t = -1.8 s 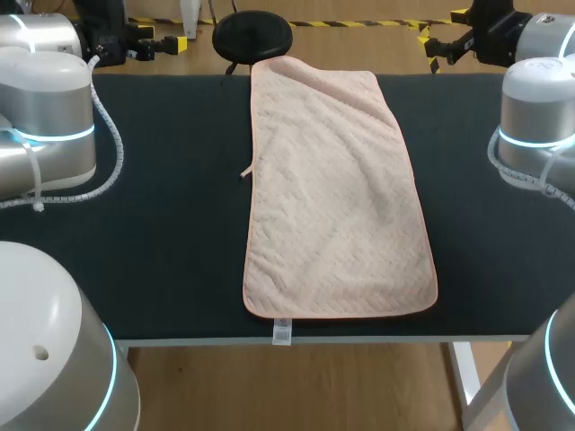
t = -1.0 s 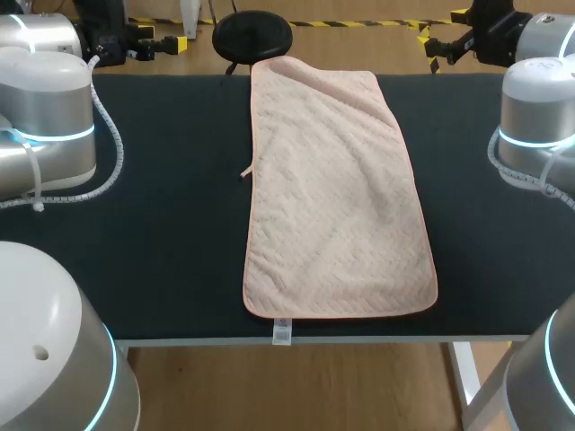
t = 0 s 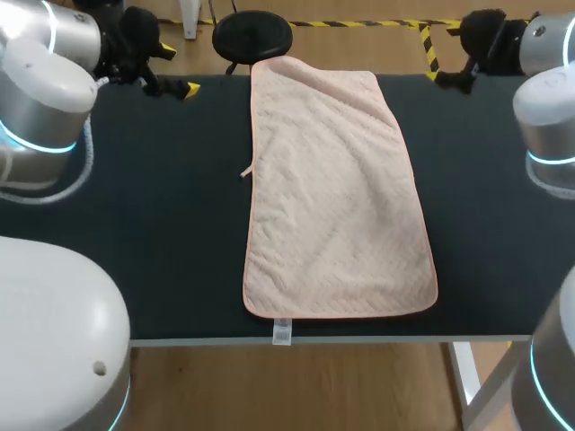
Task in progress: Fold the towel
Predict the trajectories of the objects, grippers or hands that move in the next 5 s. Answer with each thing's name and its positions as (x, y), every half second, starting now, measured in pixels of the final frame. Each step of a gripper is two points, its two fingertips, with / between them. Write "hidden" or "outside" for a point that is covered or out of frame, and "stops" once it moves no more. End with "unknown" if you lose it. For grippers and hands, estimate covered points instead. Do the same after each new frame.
robot's left gripper: (177, 56)/(197, 86) (193, 58)/(200, 96) (215, 85)/(215, 119) (231, 109)/(232, 142) (242, 124)/(241, 156) (249, 136)/(249, 167) (258, 142)/(259, 171) (264, 148)/(265, 176) (263, 153)/(265, 181) (263, 156)/(264, 181) (265, 165)/(265, 171)
robot's right gripper: (426, 75)/(444, 35) (424, 86)/(424, 42) (418, 116)/(409, 75) (413, 140)/(402, 105) (409, 157)/(399, 123) (404, 168)/(397, 135) (401, 170)/(395, 138) (402, 175)/(396, 145) (401, 176)/(395, 147) (401, 178)/(394, 150) (400, 172)/(398, 161)

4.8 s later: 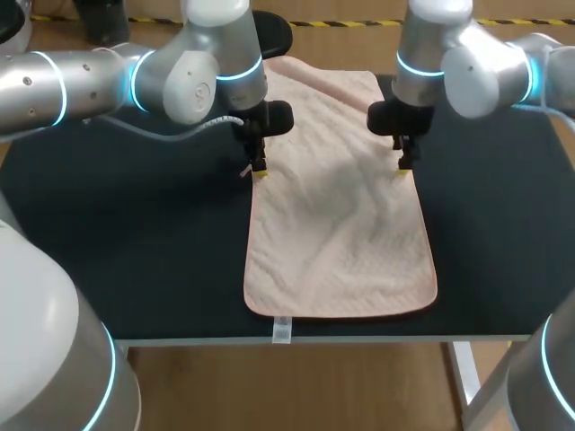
pink towel: (334, 197) (334, 190) (334, 183) (323, 148) (313, 75) (309, 41) (306, 85) (303, 119) (305, 158) (304, 181) (303, 180)
robot's left gripper: (264, 161)/(265, 175) (265, 165)/(265, 165) (261, 133)/(261, 133) (241, 68)/(241, 68) outside outside (218, 13)/(218, 14) (211, 70)/(211, 71) (209, 124)/(209, 124) (224, 143)/(224, 143) (220, 143)/(220, 143)
robot's right gripper: (401, 176)/(396, 156) (401, 168)/(401, 167) (404, 135)/(404, 134) (410, 69)/(410, 69) outside outside (405, 13)/(405, 12) (402, 72)/(401, 71) (401, 117)/(401, 116) (394, 143)/(393, 142) (388, 136)/(388, 135)

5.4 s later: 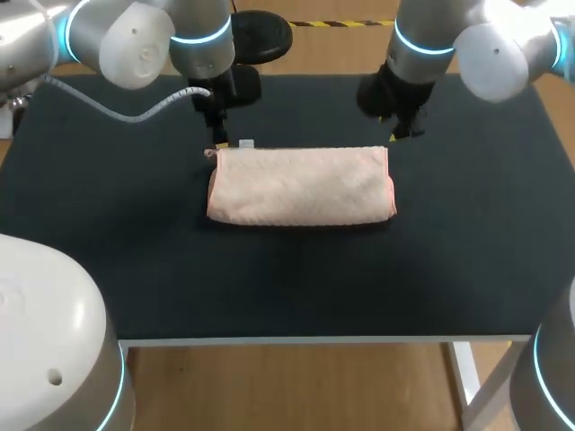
robot's left gripper: (222, 135)/(224, 146) (203, 99)/(210, 132) (189, 120)/(182, 152) (192, 125)/(182, 153) stops
robot's right gripper: (392, 141)/(384, 126) (400, 136)/(385, 101) (395, 141)/(380, 105) (402, 140)/(385, 104) (405, 137)/(391, 102) (422, 107)/(424, 71) (427, 97)/(445, 72) (414, 109)/(438, 102) (402, 147)/(425, 159) (390, 171)/(410, 191) (378, 176)/(398, 196)

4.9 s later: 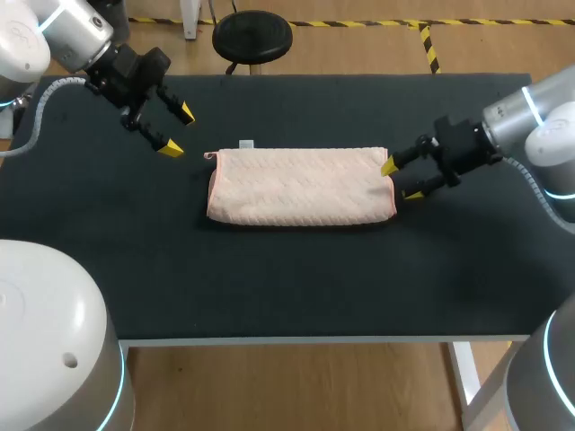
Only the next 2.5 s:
pink towel: (301, 187) (301, 187) (301, 187) (301, 186) (295, 185) (277, 183)
robot's right gripper: (380, 175)/(400, 195) (370, 178)/(389, 198) (360, 177)/(378, 199) (350, 176)/(367, 197) (347, 182)/(352, 186) (306, 168)/(308, 169)

